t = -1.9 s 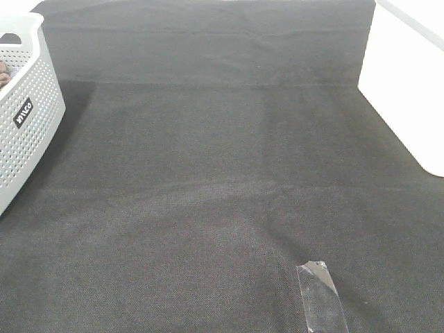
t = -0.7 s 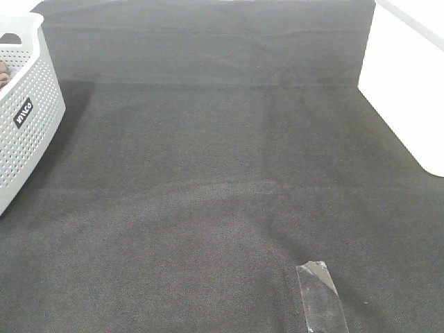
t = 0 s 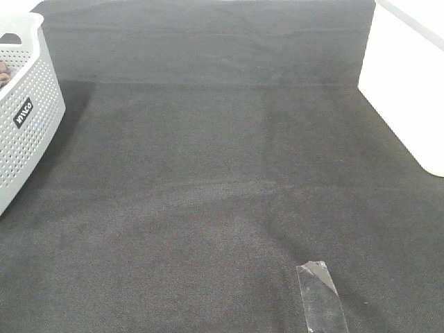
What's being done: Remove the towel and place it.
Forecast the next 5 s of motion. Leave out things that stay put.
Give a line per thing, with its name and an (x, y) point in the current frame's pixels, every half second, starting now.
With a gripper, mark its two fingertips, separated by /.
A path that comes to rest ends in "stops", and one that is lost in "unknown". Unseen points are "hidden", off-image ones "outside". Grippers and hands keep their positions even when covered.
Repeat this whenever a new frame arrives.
brown towel: (3, 75) (3, 75) (3, 75) (3, 75) (3, 75) (3, 75) (3, 75) (3, 75) (3, 75) (3, 74) (3, 64)

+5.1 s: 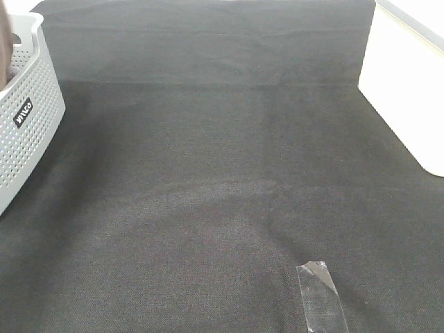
brown towel: (3, 47) (77, 46) (122, 58) (140, 65) (153, 69) (154, 69) (158, 67) (176, 68) (243, 83) (284, 49) (230, 39)
right gripper: outside outside (386, 110)/(391, 94) (286, 120)/(295, 100) (210, 119)/(224, 97) (206, 95)/(220, 82) (221, 83)/(225, 80) (235, 73)/(238, 68) outside outside outside

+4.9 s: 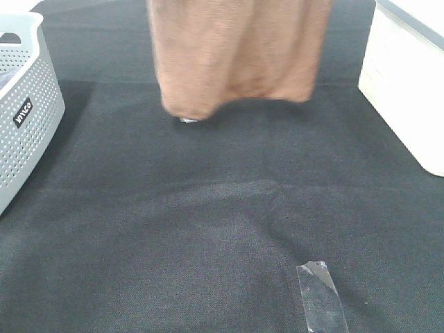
brown towel: (234, 38) (202, 45) (208, 45) (230, 42) (220, 36) (208, 33) (221, 38) (235, 43) (237, 45) (234, 44) (230, 54)

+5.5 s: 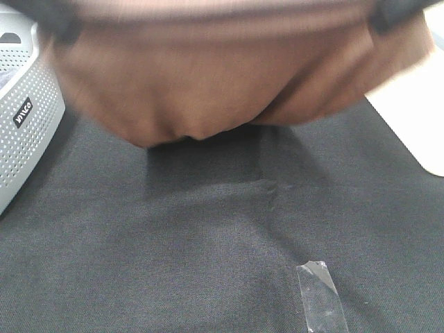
brown towel: (225, 69) (218, 147) (216, 219) (217, 232) (218, 239) (217, 234) stops
left gripper: (72, 35)/(68, 39) (12, 173)/(7, 178) outside outside outside outside outside outside outside outside outside
right gripper: (372, 25)/(376, 30) (400, 117)/(404, 124) (419, 251)/(424, 258) outside outside outside outside outside outside outside outside

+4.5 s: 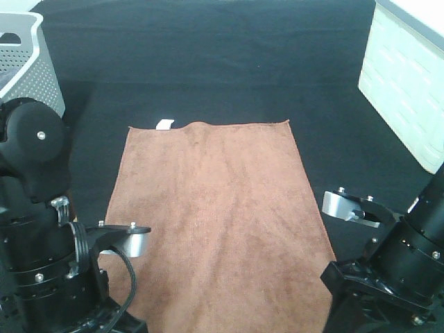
left gripper: outside outside (122, 264)/(73, 243) (109, 161)/(59, 155) (120, 133)/(74, 130) (131, 133)/(90, 131) (136, 137)/(98, 138) (144, 137)/(111, 143) (169, 139)/(133, 146) (158, 144)/(142, 146) (146, 147)/(142, 148)
right gripper: outside outside (333, 189)/(384, 196) (336, 175)/(399, 187) (324, 126)/(383, 136) (301, 115)/(348, 124) (281, 119)/(322, 128) (274, 125)/(313, 134) (246, 129)/(289, 133) (250, 135)/(278, 133) (270, 137)/(274, 136)

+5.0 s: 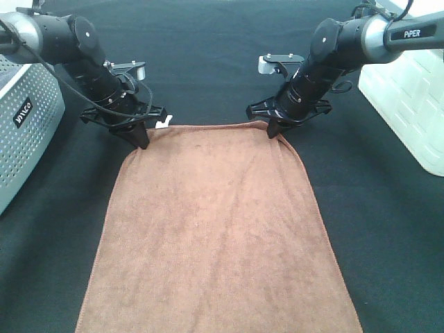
brown towel: (217, 233) (216, 232) (214, 222) (216, 214) (217, 206) (217, 206) (216, 208) (216, 209) (216, 212) stops
left gripper: (146, 147)/(142, 148) (138, 137)/(133, 137) (140, 104)/(136, 105) (153, 83)/(150, 85) (166, 62)/(164, 66) (169, 64)/(167, 69) (171, 71)/(169, 75) (173, 77)/(171, 82) (170, 88)/(162, 95) (168, 95)/(155, 104) (165, 71)/(152, 82)
right gripper: (270, 137)/(274, 136) (271, 134)/(275, 133) (268, 97)/(273, 96) (258, 78)/(262, 80) (248, 59)/(251, 63) (247, 62)/(249, 66) (247, 68)/(249, 73) (246, 75)/(248, 79) (247, 80)/(257, 88) (251, 82)/(266, 93) (256, 62)/(271, 76)

